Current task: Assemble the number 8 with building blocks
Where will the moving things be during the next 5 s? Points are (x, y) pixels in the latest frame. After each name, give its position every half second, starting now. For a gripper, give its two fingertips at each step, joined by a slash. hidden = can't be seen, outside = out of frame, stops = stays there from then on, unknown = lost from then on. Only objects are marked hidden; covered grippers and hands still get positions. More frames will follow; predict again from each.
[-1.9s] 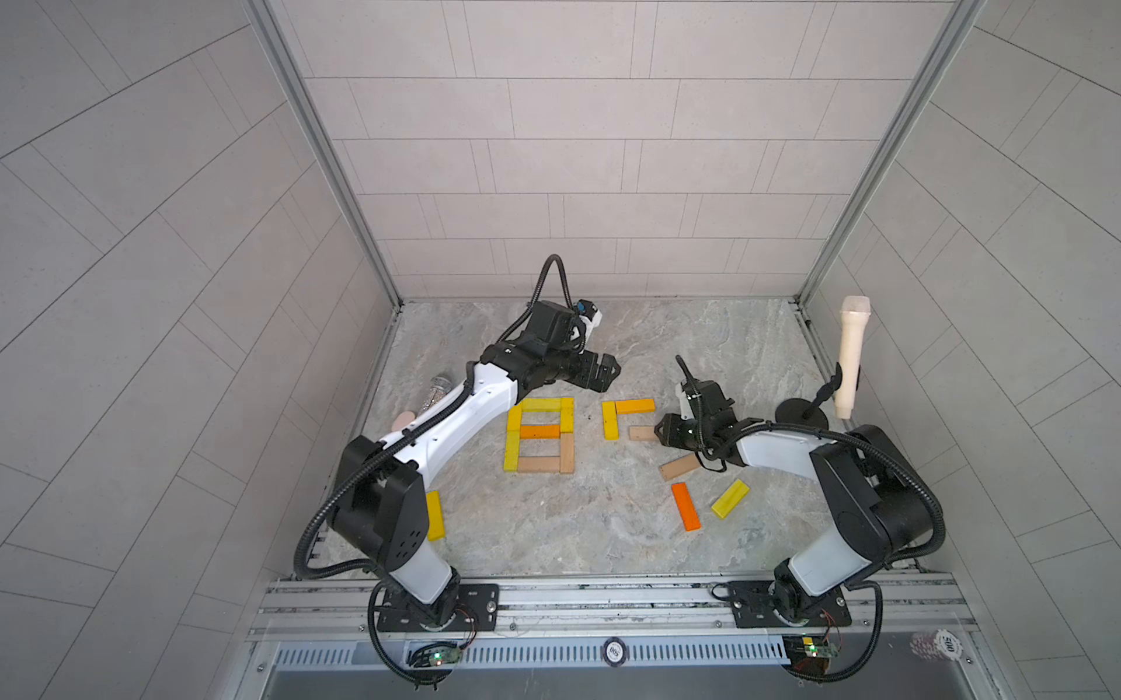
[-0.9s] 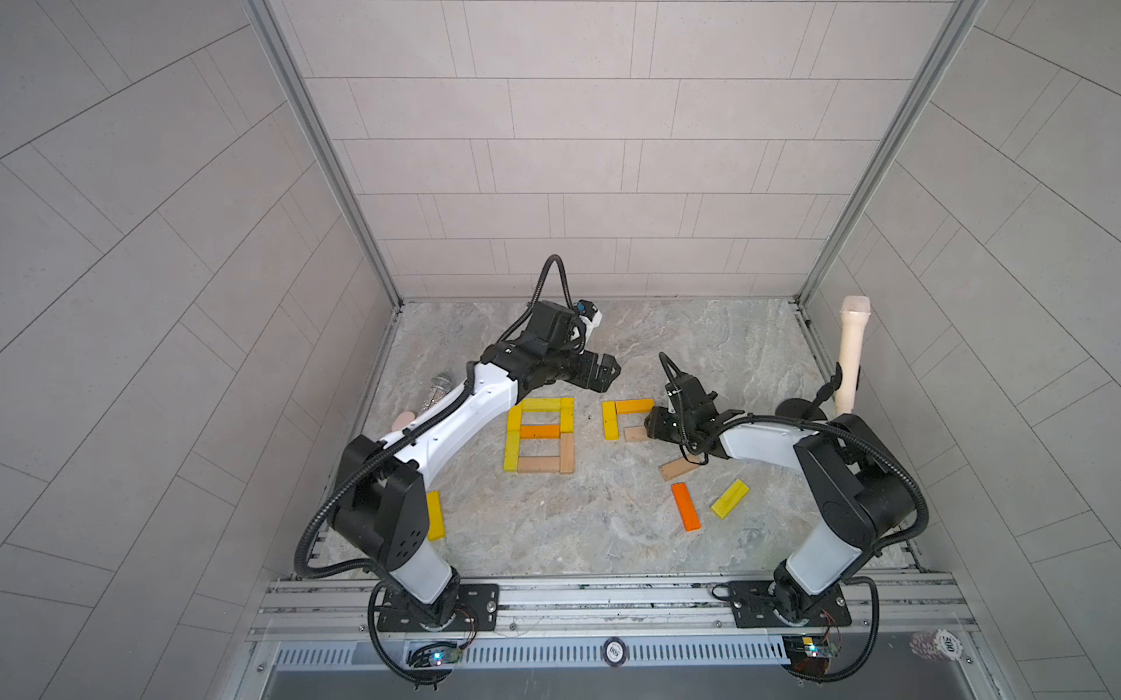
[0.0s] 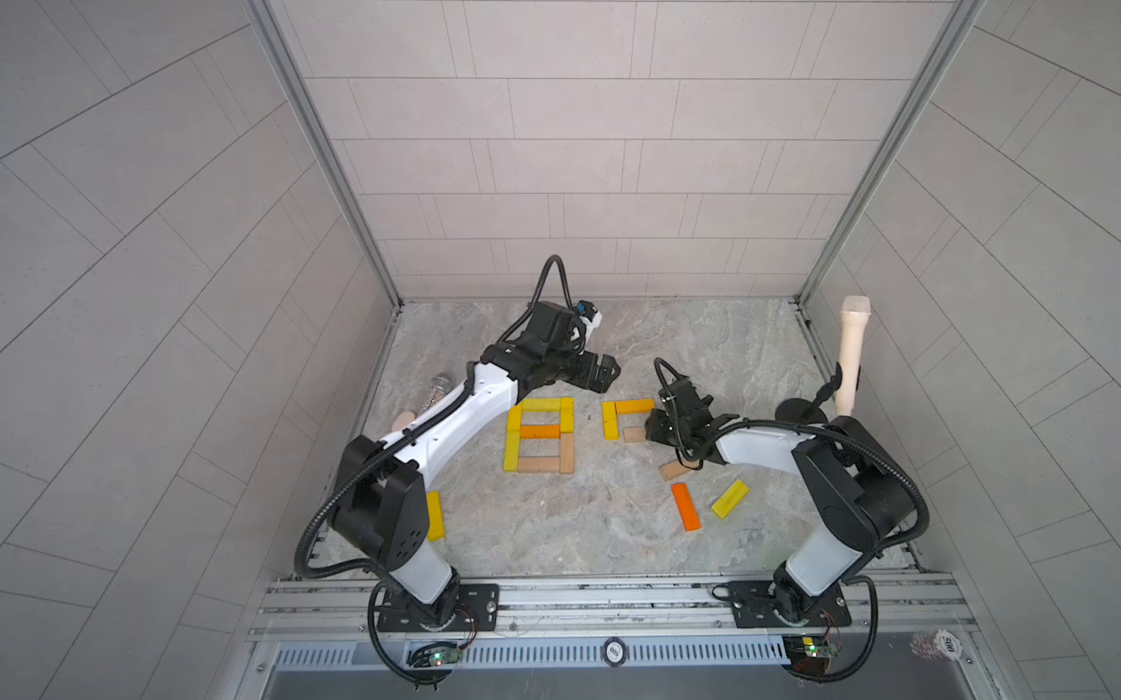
right gripper: (650, 439)/(646, 423) (646, 439)/(644, 423) (645, 439)/(643, 423) (645, 439)/(643, 423) (645, 439)/(643, 423) (663, 457)/(660, 438) (675, 471)/(672, 450) (676, 481)/(674, 459) (670, 478)/(669, 459) stops

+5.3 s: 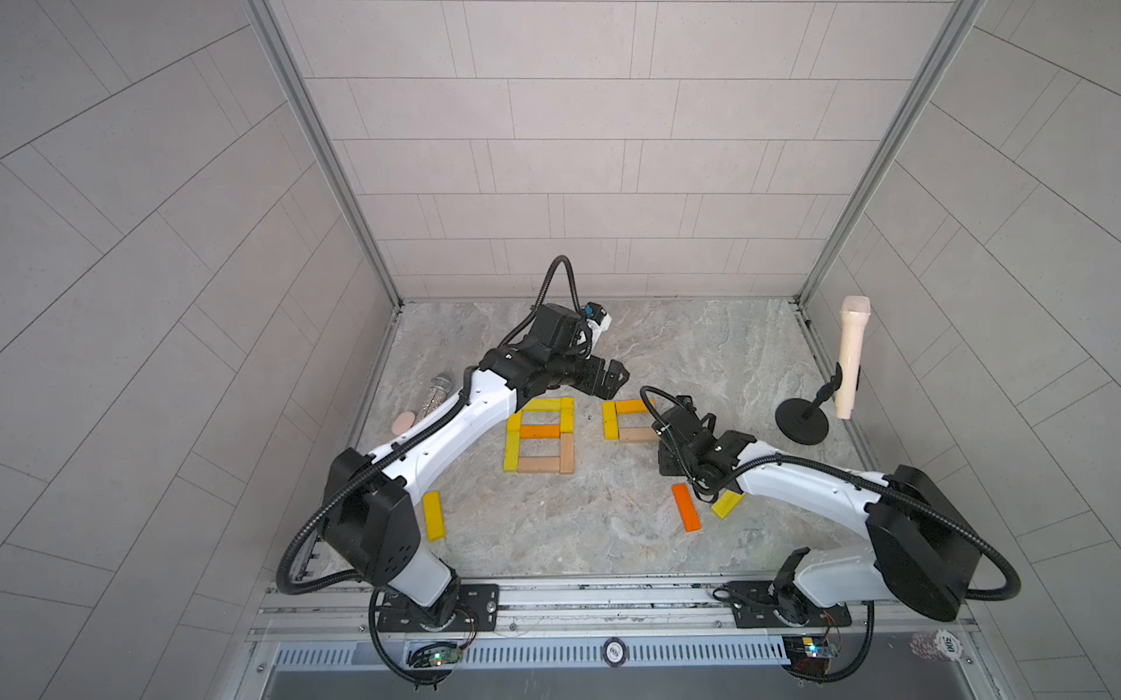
left gripper: (629, 373)/(622, 366) (619, 365)/(613, 358) (611, 359)/(604, 350) stops
right gripper: (664, 474)/(662, 457) (653, 496)/(644, 484) (620, 501)/(608, 494) (611, 505)/(598, 499) (603, 509)/(589, 504) (599, 504)/(583, 499) (603, 486)/(587, 483) (606, 478)/(590, 474) stops

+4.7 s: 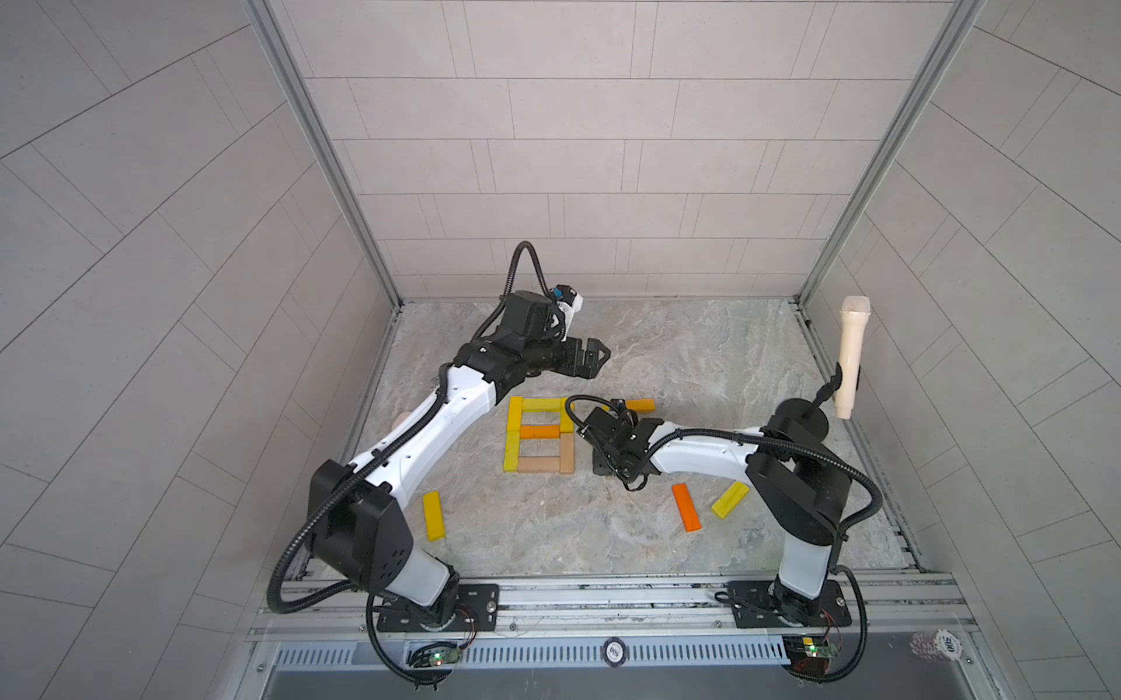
bright orange block: (685, 506) (685, 506) (685, 506) (685, 506) (685, 506) (685, 506) (685, 506) (685, 506) (686, 506) (687, 497) (688, 471)
right gripper: (609, 474)/(594, 471) (611, 473)/(595, 469) (613, 471)/(595, 467) (616, 471)/(598, 469) (634, 470)/(616, 467) (676, 486)/(659, 482) (702, 505)/(687, 495) (695, 512)/(679, 496) (694, 517)/(677, 505) (695, 503)/(678, 497) (695, 475)/(678, 471)

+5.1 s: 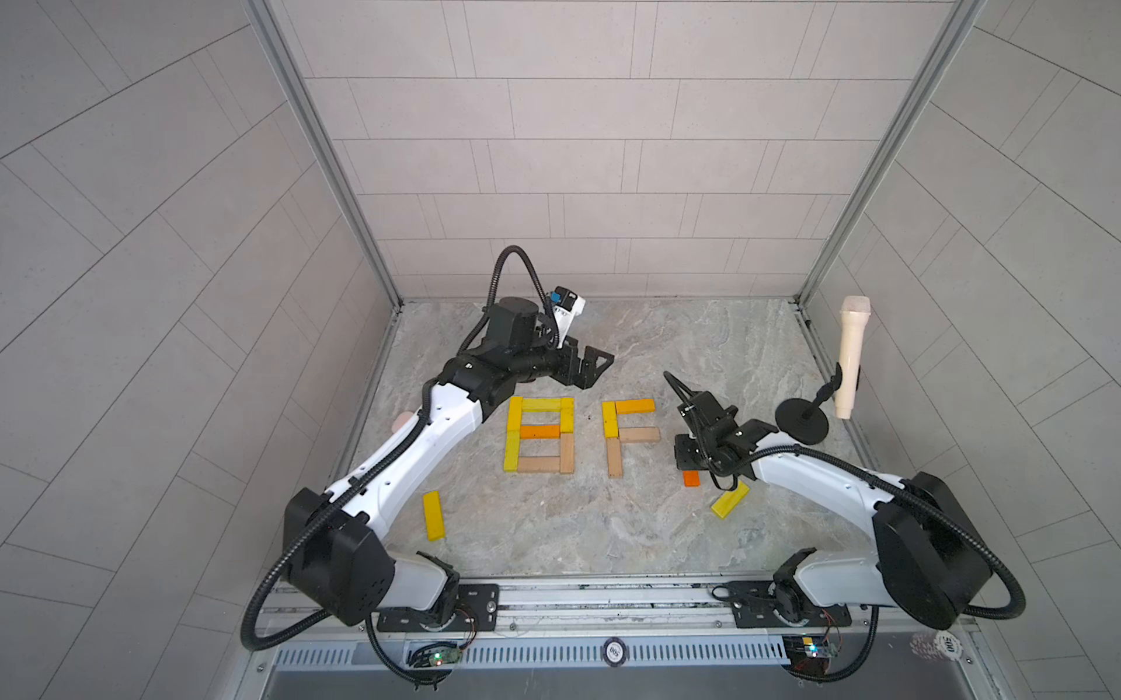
bright orange block: (688, 466) (673, 427) (666, 419) stops
right gripper: (695, 469)/(678, 466) (680, 425)/(662, 423) (674, 418)/(656, 414) (673, 418)/(657, 414) (674, 423)/(659, 419) (674, 426)/(660, 421) (673, 426)/(659, 420) (672, 425)/(658, 420) (671, 425)/(657, 420) (672, 427)/(660, 419) (685, 442)/(674, 430)

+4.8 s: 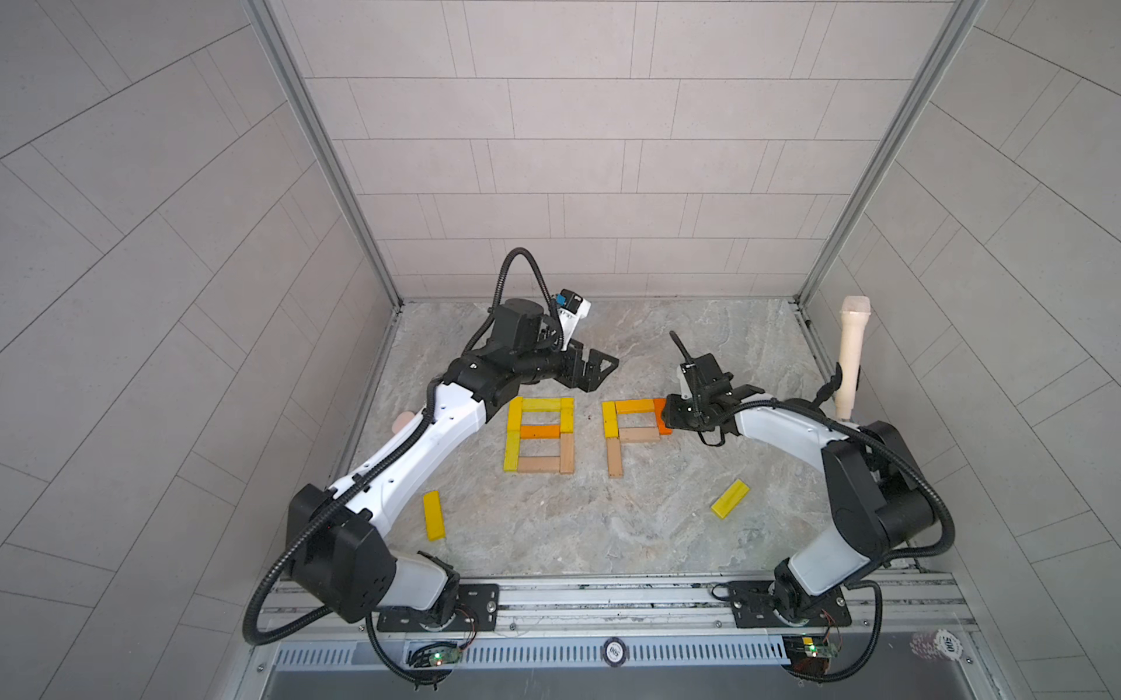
right gripper: (674, 429)/(664, 416) (700, 461)/(689, 450) (725, 494)/(713, 483) (730, 506)/(717, 496) (729, 513)/(717, 503) (725, 517)/(712, 508) (719, 519)/(704, 512) stops

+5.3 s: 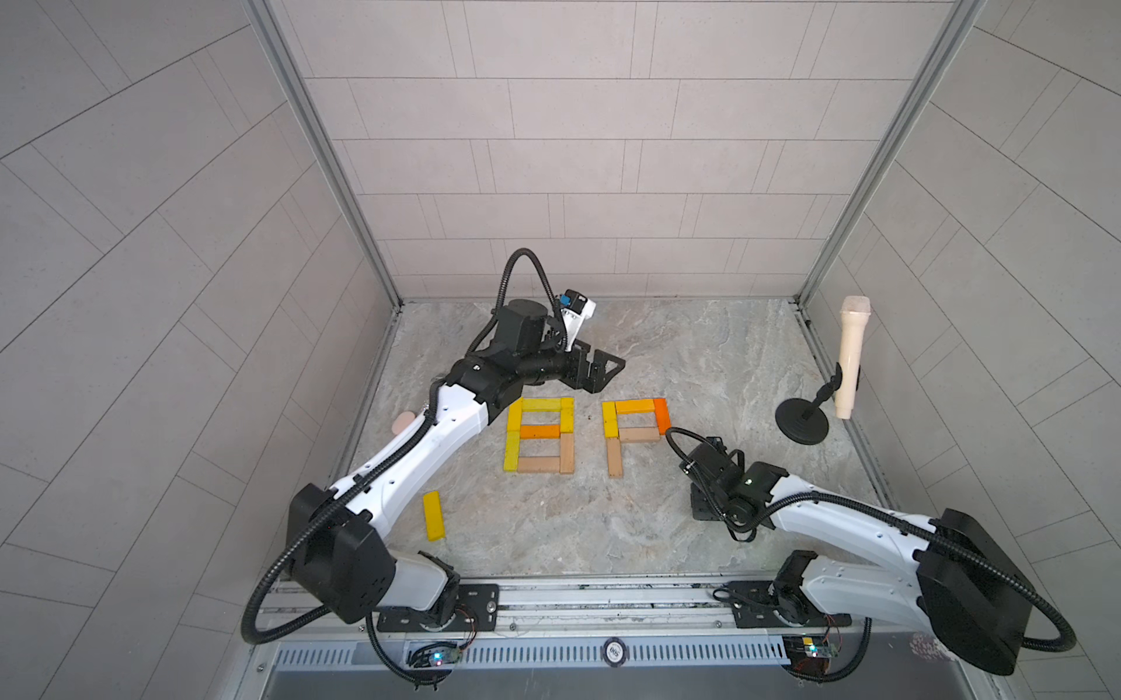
yellow block: hidden hidden hidden (680, 479) (680, 476) (676, 469) (674, 466) hidden hidden (669, 455) (669, 455)
left gripper: (625, 362)/(620, 359) (624, 364)/(619, 360) (604, 395)/(599, 390) (586, 433)/(581, 428) (580, 448)/(575, 444) stops
right gripper: (709, 520)/(694, 514) (697, 510)/(681, 507) (690, 505)/(674, 501) (687, 502)/(671, 499) (687, 501)/(671, 495) (683, 492)/(668, 488) (680, 483)/(664, 480) (676, 474)/(659, 471) (675, 473)/(659, 468) (683, 461)/(673, 452) (723, 466)/(718, 455)

